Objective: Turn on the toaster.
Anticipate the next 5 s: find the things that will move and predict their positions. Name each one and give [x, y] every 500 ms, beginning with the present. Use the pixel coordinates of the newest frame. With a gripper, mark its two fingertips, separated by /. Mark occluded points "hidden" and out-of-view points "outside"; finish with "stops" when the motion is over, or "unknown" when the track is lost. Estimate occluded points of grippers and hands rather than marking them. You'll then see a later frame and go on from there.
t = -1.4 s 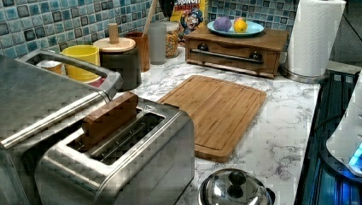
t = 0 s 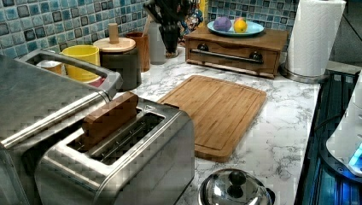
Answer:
brown toy bread slice: [111, 125] [111, 125] [111, 125] [111, 125] [111, 125] [111, 125] [111, 125] [111, 125] [111, 125] [112, 134] [113, 144]
black robot gripper: [170, 53]/[173, 52] [181, 76]/[183, 75] [184, 84]/[187, 83] [177, 69]/[179, 68] [173, 69]/[175, 68] [174, 84]/[176, 83] [175, 93]/[177, 92] [174, 95]/[176, 94] [176, 106]/[179, 105] [176, 117]/[178, 116] [174, 129]/[176, 127]

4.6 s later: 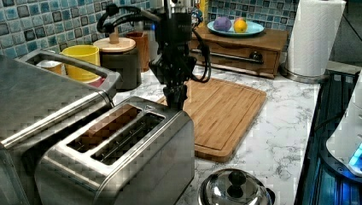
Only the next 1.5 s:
brown toy bread slice: [112, 136] [112, 145] stops
black robot gripper: [175, 119]/[178, 118] [174, 129]/[176, 128] [173, 130]/[175, 129] [172, 132]/[174, 131]

